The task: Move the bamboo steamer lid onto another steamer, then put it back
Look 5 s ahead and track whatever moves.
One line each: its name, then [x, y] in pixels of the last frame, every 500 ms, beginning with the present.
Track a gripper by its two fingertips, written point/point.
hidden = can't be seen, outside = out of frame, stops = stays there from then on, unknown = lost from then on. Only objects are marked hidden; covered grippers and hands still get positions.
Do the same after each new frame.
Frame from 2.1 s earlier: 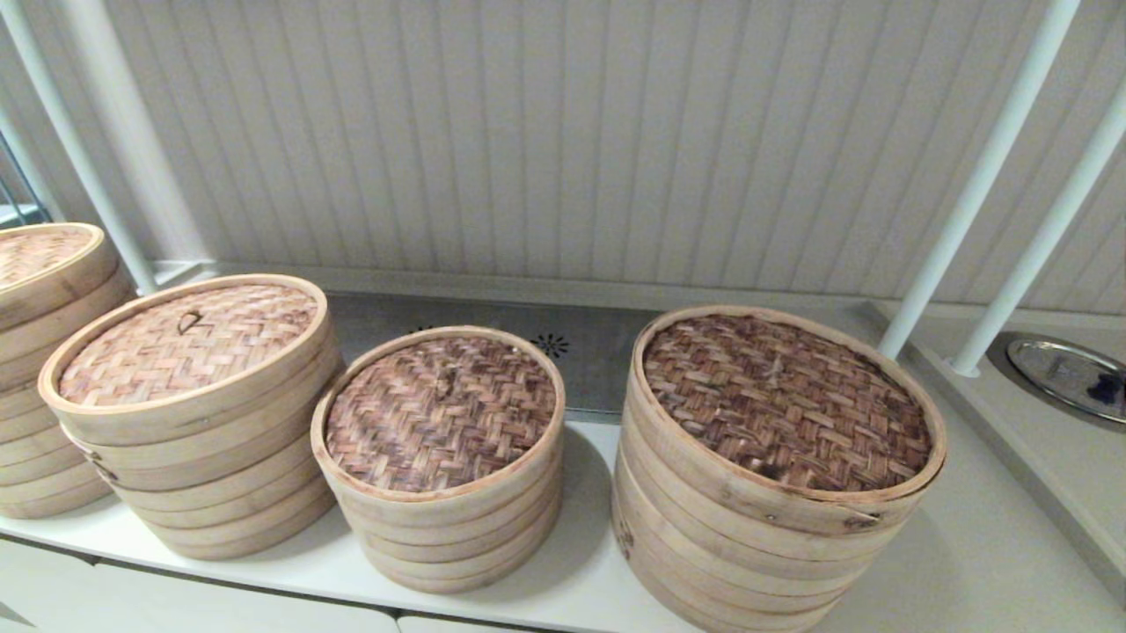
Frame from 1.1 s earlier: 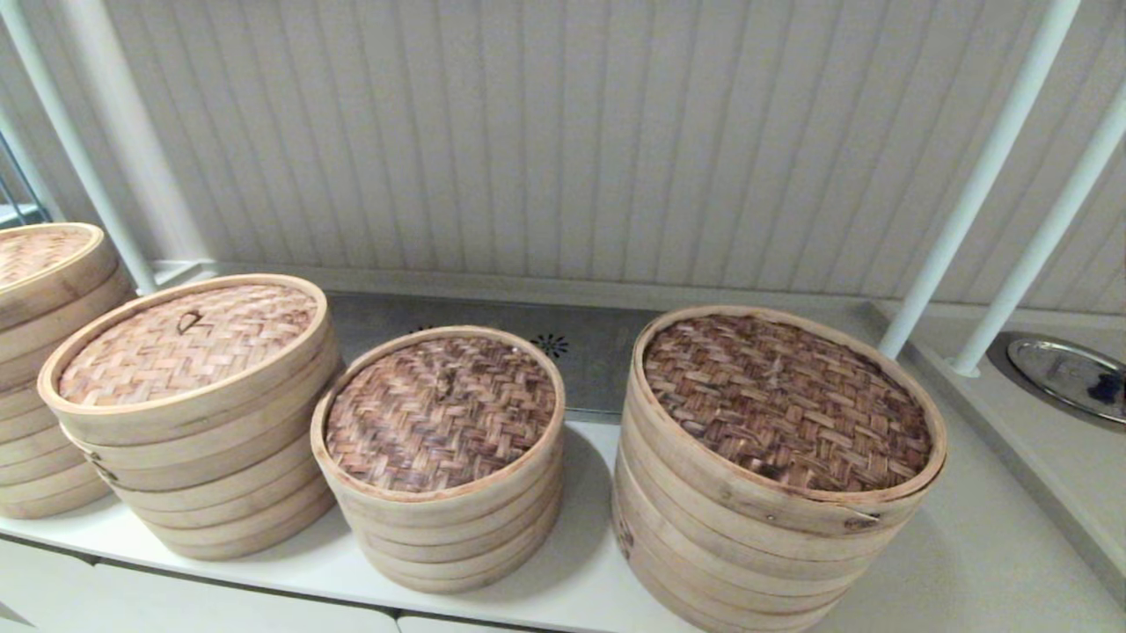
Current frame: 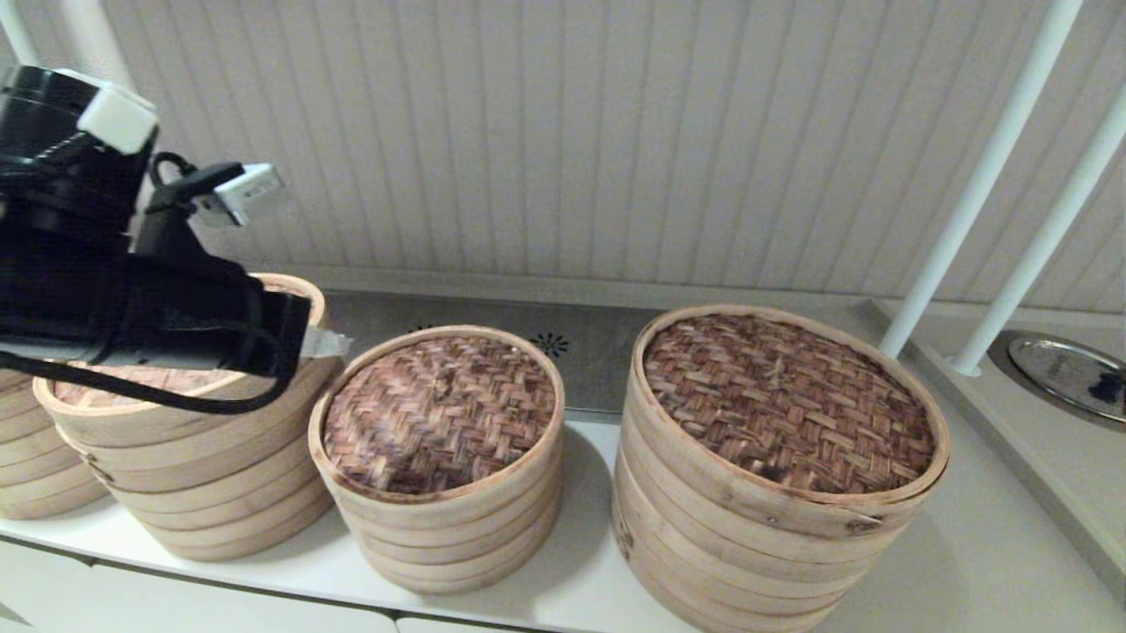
woven bamboo steamer lid: [440, 424] [440, 424] [440, 424] [440, 424] [440, 424] [440, 424] [440, 424] [437, 420] [426, 409] [418, 392] [399, 367]
robot's left gripper: [337, 341]/[339, 342] [372, 354]/[411, 360] [381, 365]/[447, 375] [388, 366]/[465, 383] [393, 367]/[474, 387] [408, 374]/[460, 386] [434, 381]/[436, 382] [431, 374]/[433, 374] [426, 354]/[428, 355] [421, 335]/[424, 335] [412, 304]/[414, 304]

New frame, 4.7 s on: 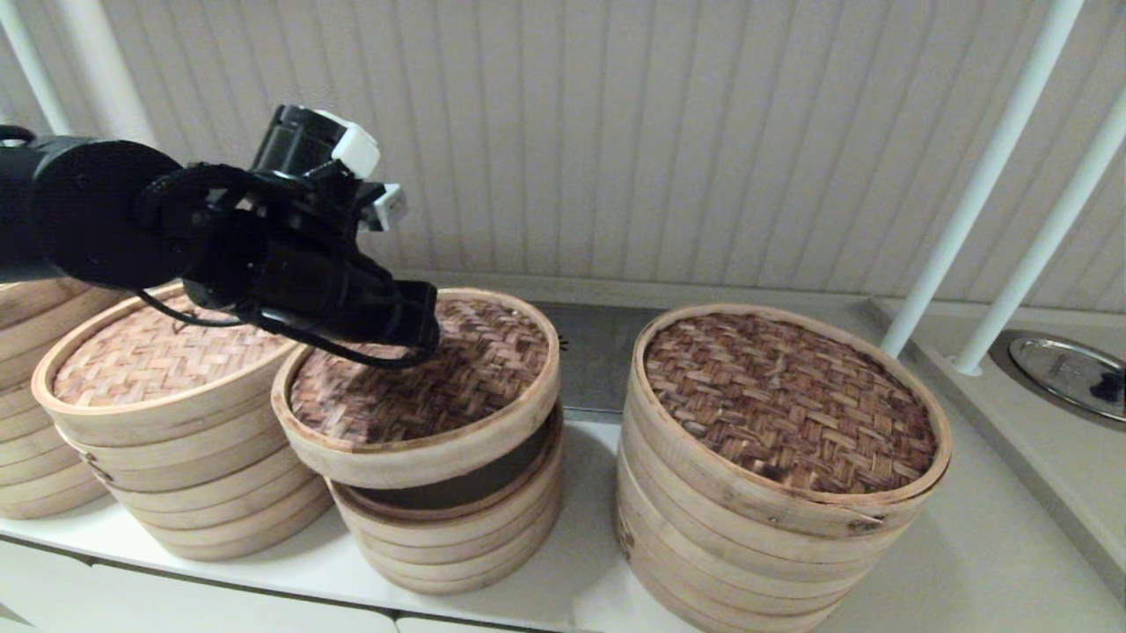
woven bamboo steamer lid: [417, 387] [391, 357] [338, 326] [273, 304] [227, 298] [191, 300] [166, 306] [163, 315] [169, 320] [177, 319] [181, 314]
robot's left gripper: [418, 325]/[421, 325] [403, 291]/[406, 291] [335, 252]/[337, 252] [279, 237]/[281, 236] [225, 232]/[228, 232] [174, 232]/[177, 232] [156, 242]/[159, 242] [162, 260]/[165, 260] [170, 269]/[173, 269] [183, 279]/[186, 279] [184, 269]/[187, 269]

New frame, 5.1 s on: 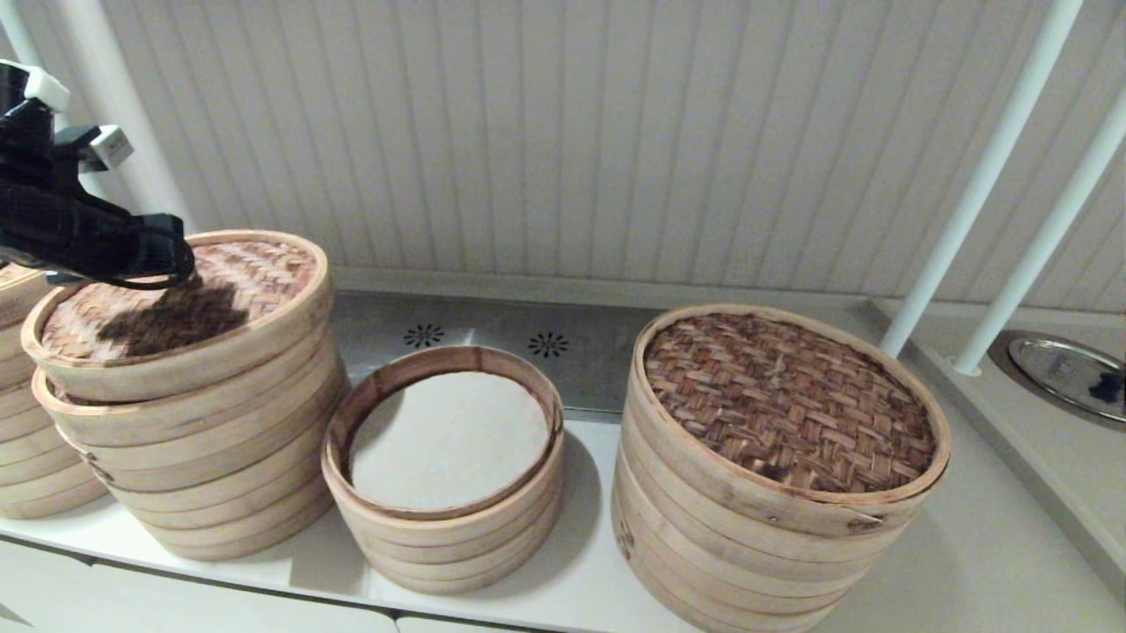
robot's left gripper: [185, 268]/[188, 268] [194, 264]/[197, 264] [180, 256]/[182, 255] [165, 253]/[168, 253] [161, 256]/[163, 255] [168, 265]/[170, 265] [171, 267]/[174, 267] [178, 273]/[181, 273] [179, 274]/[182, 274] [174, 271]/[190, 270] [151, 267]/[216, 262]

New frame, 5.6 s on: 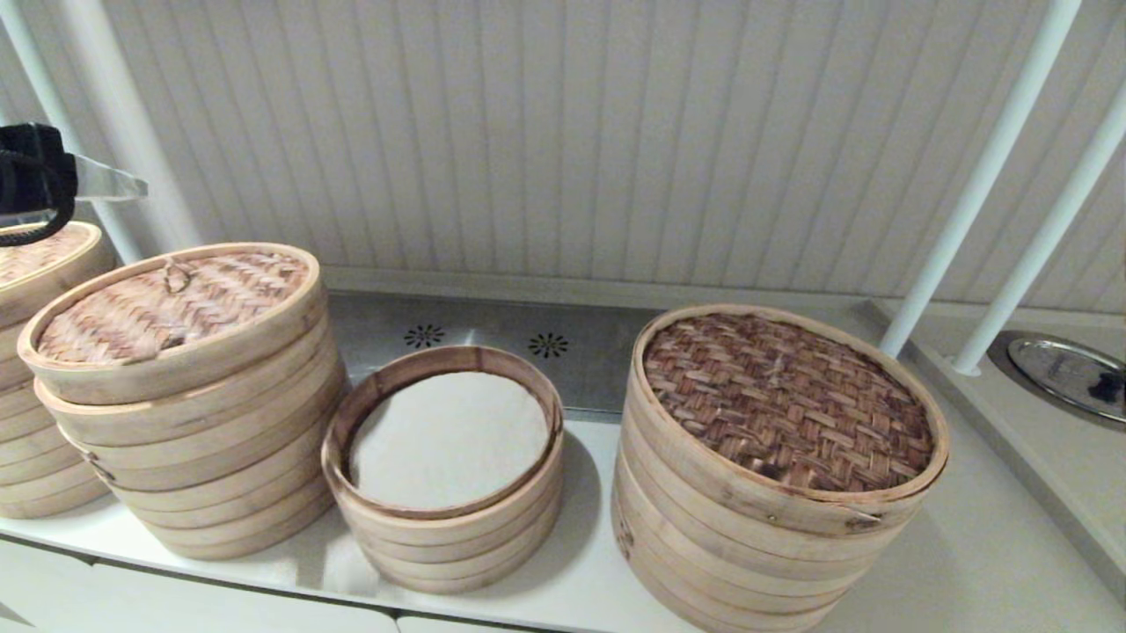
robot's left gripper: [73, 195]/[145, 189] outside outside outside outside outside outside outside outside stops

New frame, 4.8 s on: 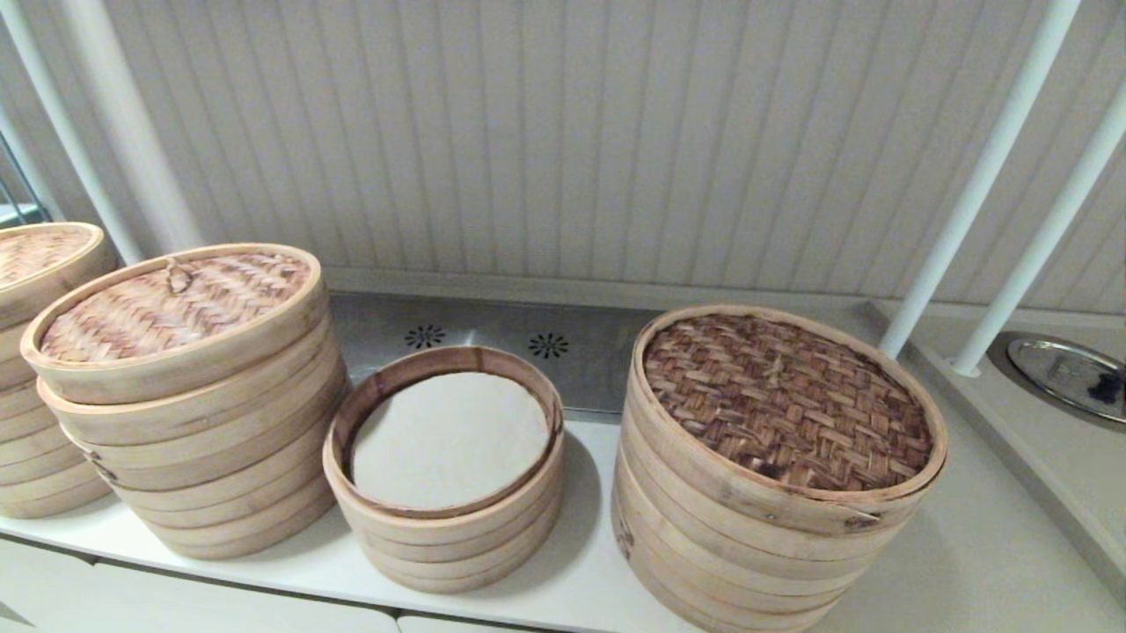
robot's left gripper: outside outside outside outside outside outside outside outside outside [82, 196]/[84, 195] [114, 230]/[145, 225]

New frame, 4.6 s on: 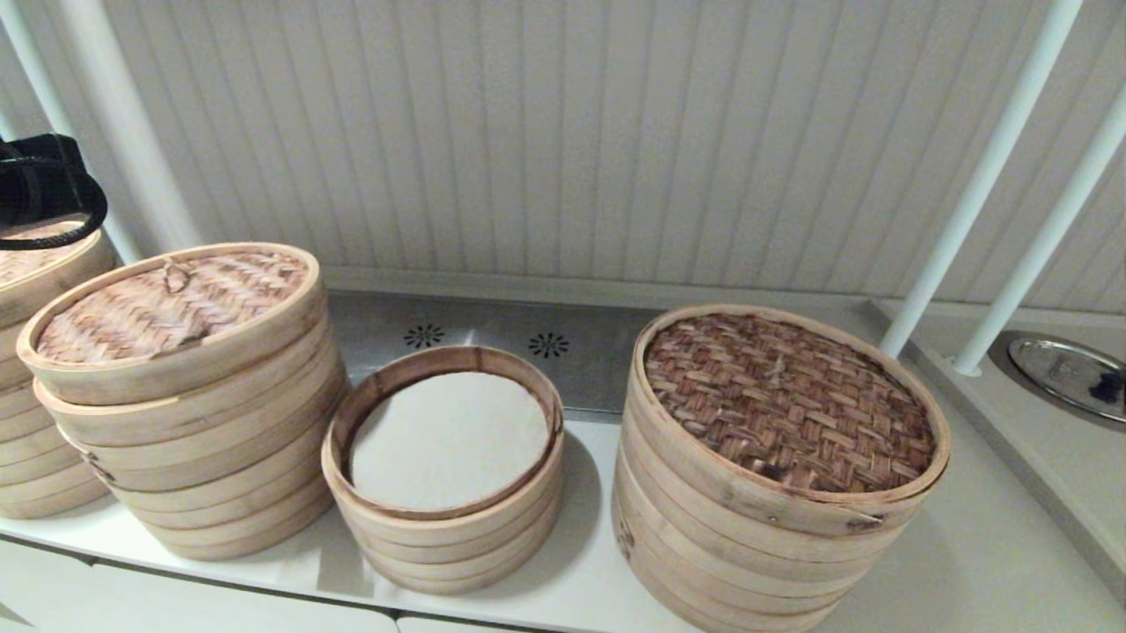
woven bamboo steamer lid: [172, 324] [172, 324] [172, 324] [172, 324] [172, 324] [181, 323] [190, 322] [182, 314] [192, 302] [248, 306] [321, 337]
robot's left gripper: [96, 203]/[98, 202] [112, 236]/[158, 228] [123, 268]/[207, 253] [122, 278]/[220, 262] [127, 278]/[219, 262] [180, 274]/[184, 274] [189, 274]/[192, 273] [192, 256]/[195, 256] [201, 240]/[205, 240] [263, 235]/[266, 234] [339, 259]/[343, 259]

